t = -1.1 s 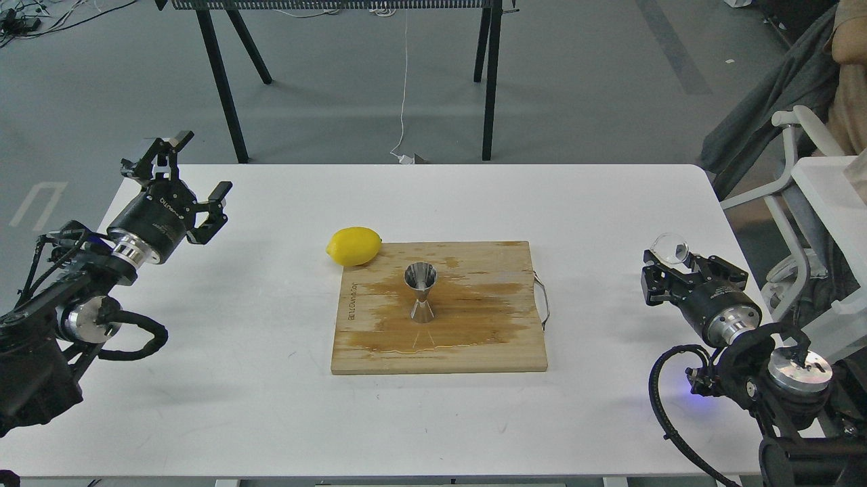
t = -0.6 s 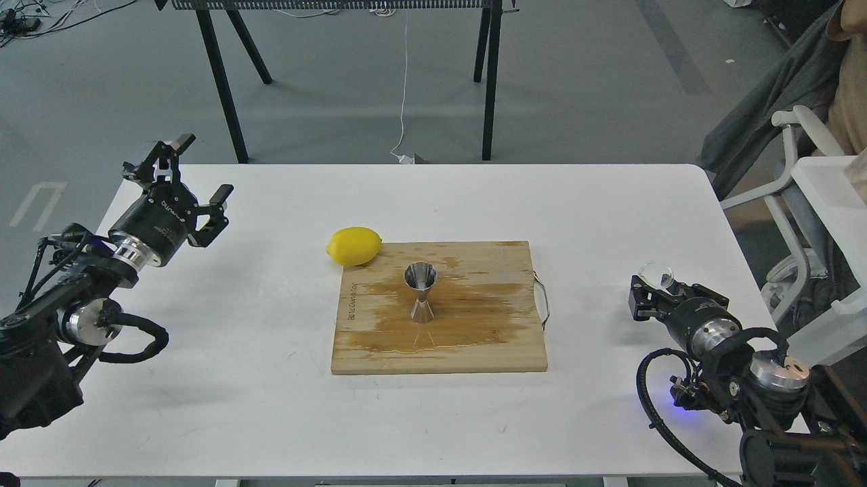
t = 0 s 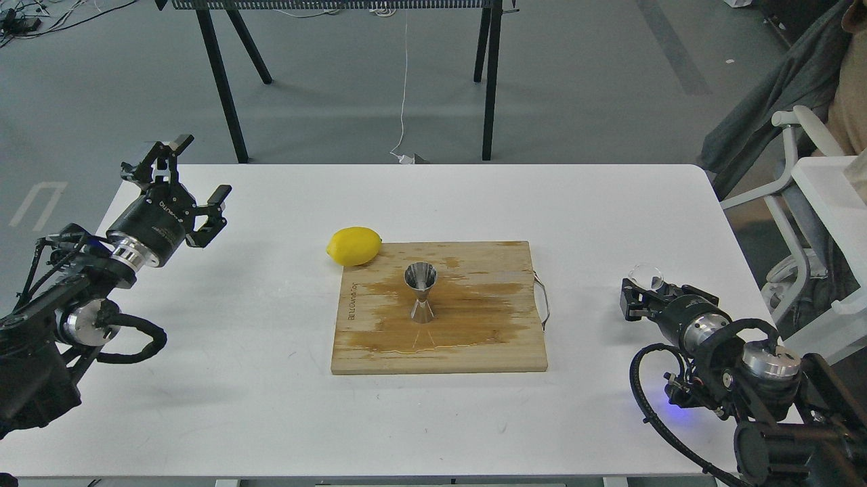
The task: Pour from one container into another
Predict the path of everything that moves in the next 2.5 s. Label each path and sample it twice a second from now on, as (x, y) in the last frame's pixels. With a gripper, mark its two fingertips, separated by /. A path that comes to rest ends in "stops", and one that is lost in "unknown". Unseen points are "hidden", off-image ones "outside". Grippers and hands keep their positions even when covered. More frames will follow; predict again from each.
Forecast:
robot's left gripper: (191, 140)/(225, 186) (191, 140)/(225, 186) (190, 140)/(225, 186) (190, 141)/(225, 186) (185, 140)/(220, 186) (146, 116)/(186, 164)
robot's right gripper: (654, 281)/(631, 281) (654, 280)/(627, 281) (655, 286)/(625, 288) (663, 287)/(618, 289) (663, 243)/(611, 255) (678, 105)/(621, 147)

